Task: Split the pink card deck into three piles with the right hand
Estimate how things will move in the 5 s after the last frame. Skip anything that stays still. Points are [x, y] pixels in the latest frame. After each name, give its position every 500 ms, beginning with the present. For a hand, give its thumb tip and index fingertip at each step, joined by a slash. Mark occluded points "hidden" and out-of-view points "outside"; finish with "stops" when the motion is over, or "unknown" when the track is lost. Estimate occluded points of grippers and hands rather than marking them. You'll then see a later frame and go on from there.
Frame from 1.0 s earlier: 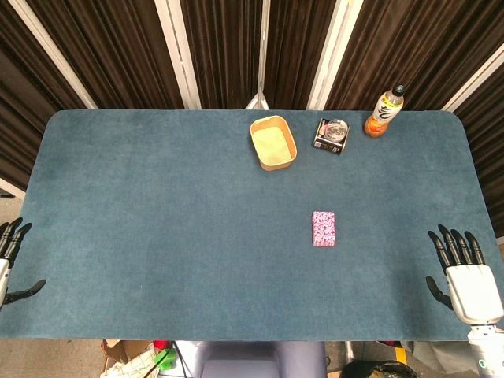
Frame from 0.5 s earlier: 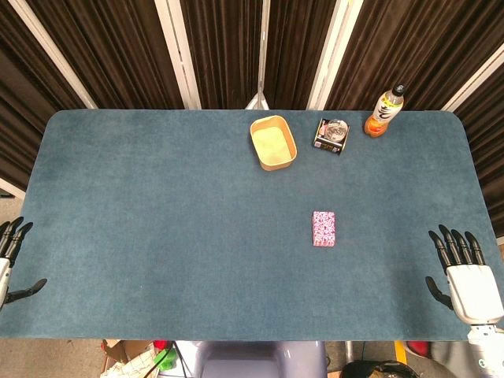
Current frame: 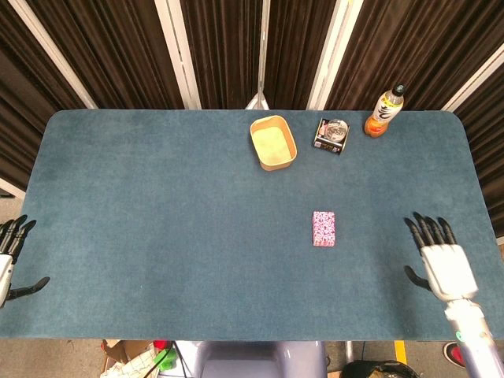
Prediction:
pink card stack (top part of deck): [324, 228] [324, 228] [324, 228] [324, 228] [324, 228] [324, 228] [324, 228] [341, 226] [357, 227] stops
pink card stack (middle part of deck): [324, 229] [324, 229] [324, 229] [324, 229] [324, 229] [324, 229] [324, 229] [341, 227] [357, 228] stops
right robot hand: [406, 266]/[405, 218] [367, 251]/[356, 206] [328, 251]/[315, 209] [324, 249]/[313, 208] [328, 248]/[318, 208] [326, 247]/[317, 208] [326, 246]/[318, 209] [342, 244]/[335, 207] [357, 244]/[353, 208] stops

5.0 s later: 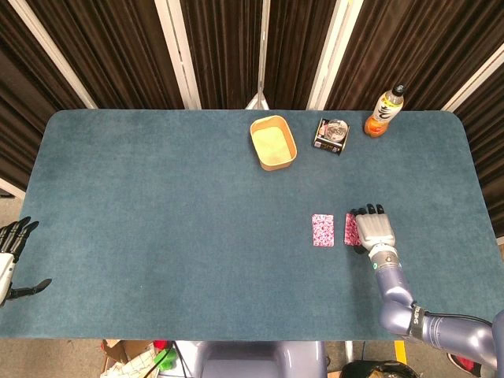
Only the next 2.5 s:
pink card stack (top part of deck): [356, 229] [351, 225] [323, 222] [290, 232] stops
right robot hand: [355, 246]/[351, 211] [351, 243]/[349, 206] [325, 240]/[319, 203] [296, 251]/[284, 212] [305, 254]/[292, 210] [339, 250]/[326, 205]

